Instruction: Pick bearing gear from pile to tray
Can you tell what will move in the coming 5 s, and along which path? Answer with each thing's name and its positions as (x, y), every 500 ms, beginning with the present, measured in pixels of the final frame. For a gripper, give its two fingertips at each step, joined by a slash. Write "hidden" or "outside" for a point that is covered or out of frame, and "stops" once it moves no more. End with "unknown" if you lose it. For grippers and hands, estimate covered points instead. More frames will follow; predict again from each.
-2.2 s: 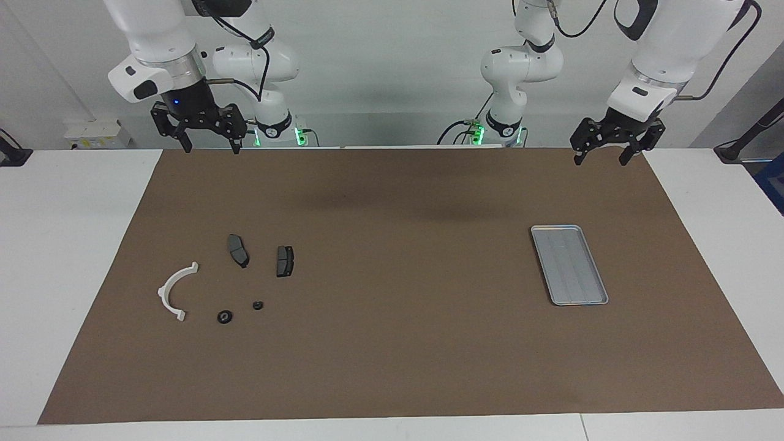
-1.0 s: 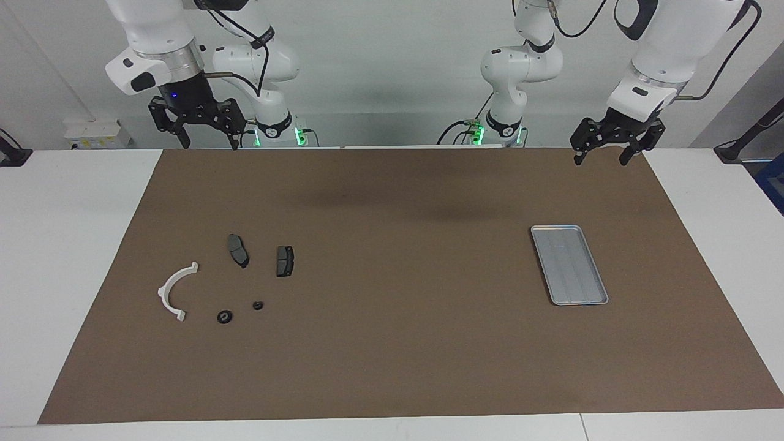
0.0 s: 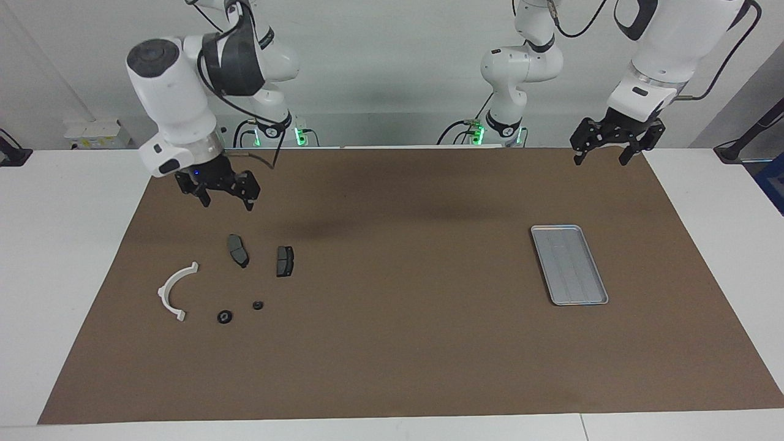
small black bearing gear: (257, 305) (257, 305) (257, 305) (257, 305) (257, 305) (257, 305) (248, 287) (303, 227) (393, 208) (421, 223) (424, 242)
robot's left gripper: (580, 161)/(622, 161) (580, 161)/(622, 161) (580, 161)/(622, 161) (580, 161)/(622, 161) (580, 161)/(622, 161) (577, 161)/(619, 161) (576, 162)/(617, 159) (580, 163)/(622, 160) (584, 168)/(625, 164) (578, 177)/(617, 173) (571, 189)/(609, 185)
robot's right gripper: (208, 199)/(248, 203) (232, 270)/(265, 277) (239, 293)/(271, 303) (244, 306)/(271, 314) (247, 308)/(266, 314) (251, 310)/(259, 312) (240, 291)/(249, 293) (294, 227)/(304, 230) (397, 203)/(405, 208) (411, 222)/(418, 226) (419, 245)/(425, 249)

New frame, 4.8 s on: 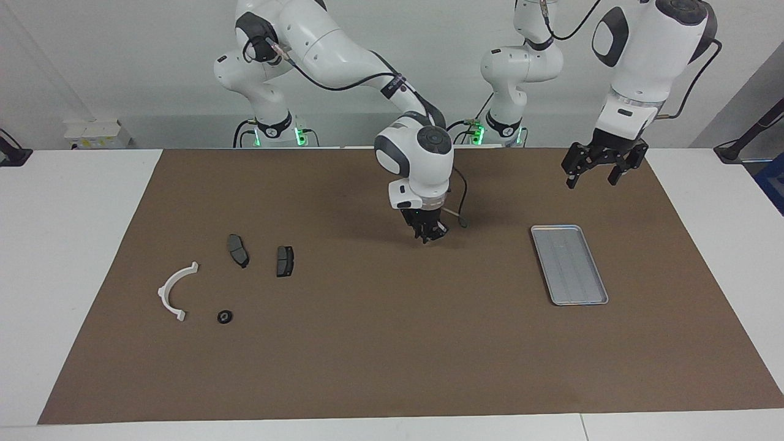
small black bearing gear: (426, 236) (424, 244) (424, 244) (424, 244) (424, 244) (424, 244) (424, 244) (424, 244) (424, 244) (437, 239) (478, 234)
large black bearing gear: (224, 316) (224, 316) (224, 316) (224, 316) (224, 316) (224, 316) (224, 316) (224, 316) (225, 313) (225, 278) (262, 242)
robot's left gripper: (573, 185)/(612, 182) (569, 192)/(607, 188) (567, 193)/(605, 189) (482, 191)/(521, 185) (408, 252)/(442, 244) (414, 251)/(445, 242) (411, 247)/(441, 240) (408, 246)/(437, 240) (408, 246)/(435, 241) (418, 247)/(426, 245) (521, 219)/(531, 218)
robot's right gripper: (418, 237)/(425, 241) (419, 247)/(425, 251) (402, 242)/(423, 257) (290, 243)/(325, 259) (199, 274)/(234, 284) (204, 300)/(237, 309) (210, 309)/(239, 317) (217, 315)/(232, 319) (220, 310)/(232, 314) (216, 279)/(229, 283) (247, 219)/(262, 222)

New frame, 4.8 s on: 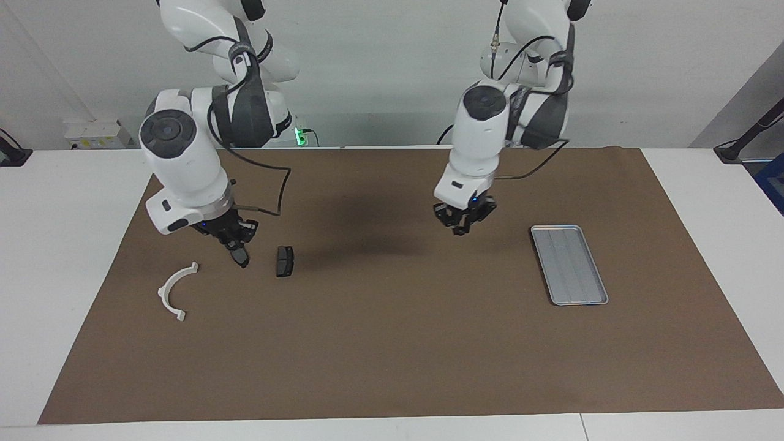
small black bearing gear: (461, 232) (505, 237) (549, 242) (571, 245) (563, 247) stops
large black bearing gear: (234, 244) (304, 240) (373, 237) (415, 244) (413, 252) stops
robot's left gripper: (456, 233)/(465, 231) (605, 223)/(615, 223) (582, 245)/(591, 246) (568, 246)/(576, 246) (558, 248)/(566, 249) (559, 244)/(583, 245) (477, 217)/(513, 211) (402, 236)/(435, 227) (398, 262)/(426, 254) (401, 259)/(428, 251) (407, 257)/(418, 254)
robot's right gripper: (225, 243)/(240, 246) (325, 194)/(337, 201) (397, 217)/(407, 223) (411, 243)/(420, 249) (410, 252)/(419, 259) (398, 250)/(419, 267) (327, 251)/(356, 269) (226, 256)/(266, 258) (178, 218)/(223, 220) (178, 151)/(225, 154) (188, 149)/(233, 152)

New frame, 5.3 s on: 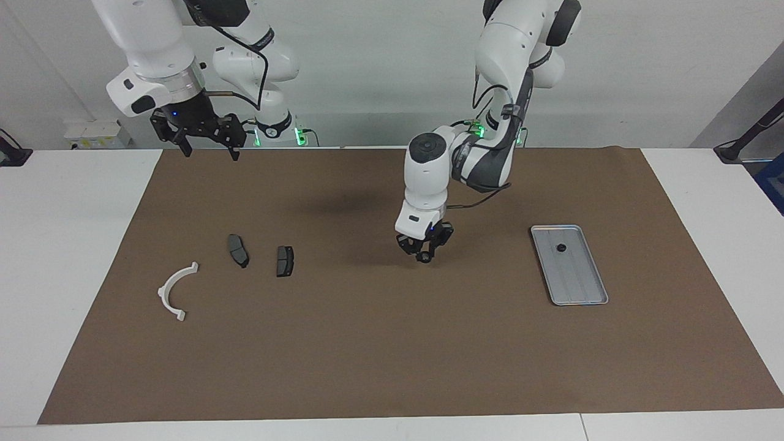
large black bearing gear: (424, 257) (568, 227) (616, 251) (589, 269) (577, 276) stops
robot's left gripper: (422, 259)/(434, 255) (593, 211)/(608, 211) (599, 265)/(613, 266) (581, 275)/(594, 275) (570, 275)/(582, 275) (568, 275)/(580, 276) (573, 272)/(606, 273) (638, 208)/(673, 199) (594, 138)/(637, 134) (587, 154)/(629, 152) (579, 160)/(621, 158)

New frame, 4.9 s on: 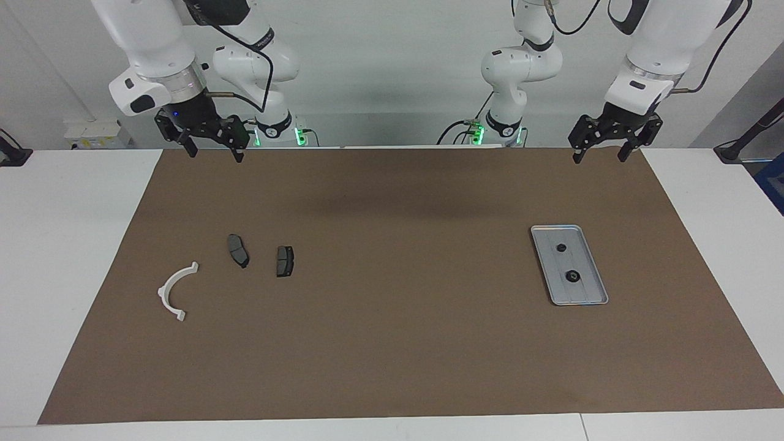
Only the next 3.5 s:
robot's left gripper: (579, 160)/(621, 158) (559, 160)/(602, 161) (560, 160)/(603, 162) (574, 164)/(616, 163) (582, 164)/(623, 163) (583, 162)/(624, 161) (579, 160)/(620, 159) (577, 158)/(617, 157)

